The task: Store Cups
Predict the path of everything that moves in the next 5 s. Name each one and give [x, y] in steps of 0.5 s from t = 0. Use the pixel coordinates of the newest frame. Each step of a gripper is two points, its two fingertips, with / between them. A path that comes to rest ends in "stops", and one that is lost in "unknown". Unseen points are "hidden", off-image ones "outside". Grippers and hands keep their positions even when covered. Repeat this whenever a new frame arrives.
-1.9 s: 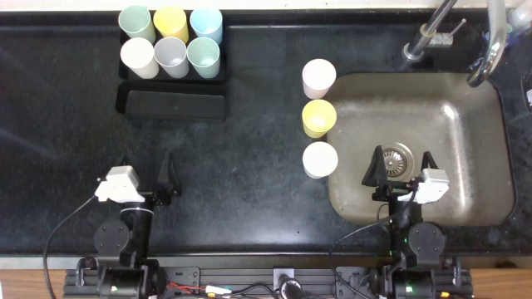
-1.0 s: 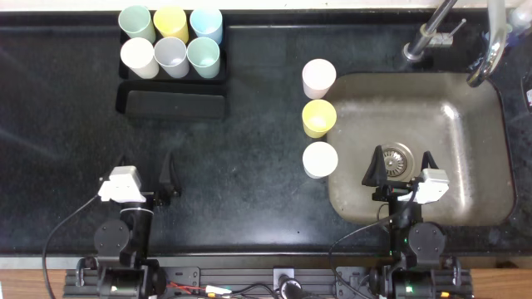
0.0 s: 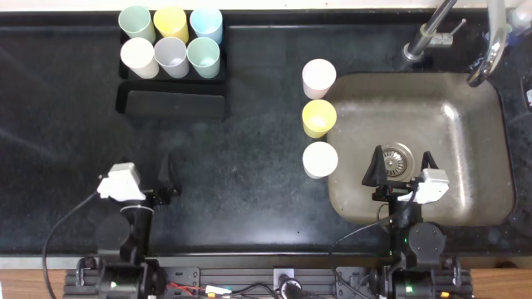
pink cup: [318, 79] [318, 79] [318, 79] [318, 79] [318, 79] [318, 79] [313, 77] [261, 61] [171, 65] [136, 102] [133, 93]
robot's left gripper: [124, 157]/[165, 153] [170, 70]/[205, 56] [281, 48]/[324, 42] [270, 68]/[309, 60] [268, 76]/[307, 68] [270, 79]/[309, 71] [290, 77]/[294, 76] [258, 68]/[258, 67] [126, 68]/[126, 67] [117, 111]/[117, 111] [112, 96]/[112, 96]

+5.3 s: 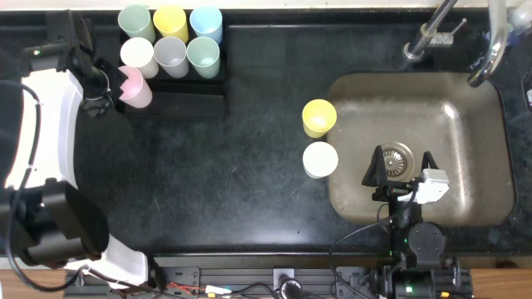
yellow cup: [318, 119] [318, 119] [318, 119] [318, 119] [318, 119] [318, 119] [318, 119] [316, 118] [312, 116] [280, 97] [220, 85]
robot's left gripper: [114, 97]/[114, 97] [117, 99]/[117, 98] [117, 98]/[117, 97] [106, 113]/[129, 85] [135, 93]/[165, 60] [286, 137]/[326, 129] [277, 123]/[318, 116] [273, 120]/[311, 112] [280, 119]/[305, 114] [286, 113]/[286, 113] [143, 77]/[143, 76]

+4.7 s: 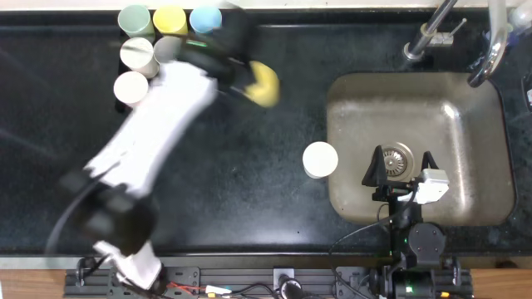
yellow cup: [260, 84] [193, 85] [168, 85] [170, 86] [171, 89] stops
robot's left gripper: [238, 87]/[238, 87] [149, 99]/[149, 98] [152, 101]/[152, 101] [152, 93]/[153, 93] [155, 100]/[155, 100] [145, 115]/[171, 86] [116, 106]/[151, 73] [90, 129]/[133, 118] [120, 153]/[162, 150] [124, 159]/[167, 158] [124, 159]/[167, 158]

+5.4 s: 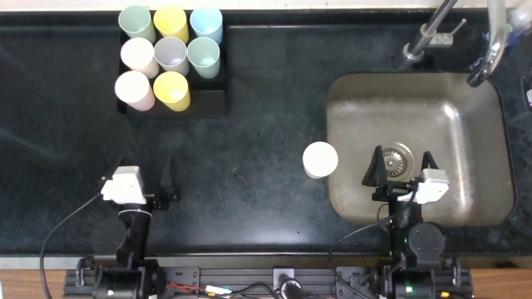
white cup: [320, 160] [320, 160] [320, 160] [320, 160] [320, 160] [320, 160] [320, 160] [312, 149] [293, 123] [274, 96] [256, 86]
robot's right gripper: [380, 147]/[424, 152] [379, 148]/[423, 151] [400, 153]/[454, 160] [361, 163]/[408, 145] [331, 153]/[368, 131] [326, 153]/[360, 132] [328, 165]/[359, 143] [326, 159]/[354, 138] [332, 150]/[340, 144] [315, 116]/[315, 116] [235, 102]/[235, 102]

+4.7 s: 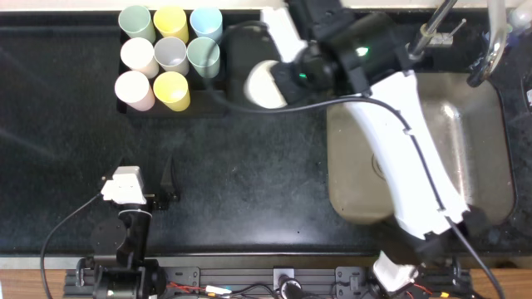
white cup: [267, 85] [249, 86] [231, 88] [216, 90] [215, 92] [214, 94] [213, 95] [205, 96] stops
robot's right gripper: [286, 77]/[286, 77] [232, 108]/[232, 108] [235, 88]/[235, 88] [229, 84]/[230, 84] [227, 84]/[227, 84] [227, 89]/[227, 88] [227, 88]/[227, 88] [215, 99]/[237, 79] [217, 101]/[245, 76] [262, 77]/[308, 46] [373, 144]/[424, 145]

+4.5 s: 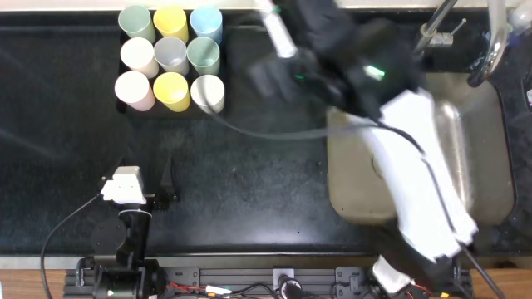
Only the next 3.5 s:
robot's right gripper: [262, 77]/[308, 46] [373, 144]/[424, 145] [394, 133]/[438, 144] [396, 138]/[440, 145] [396, 145]/[437, 157] stops

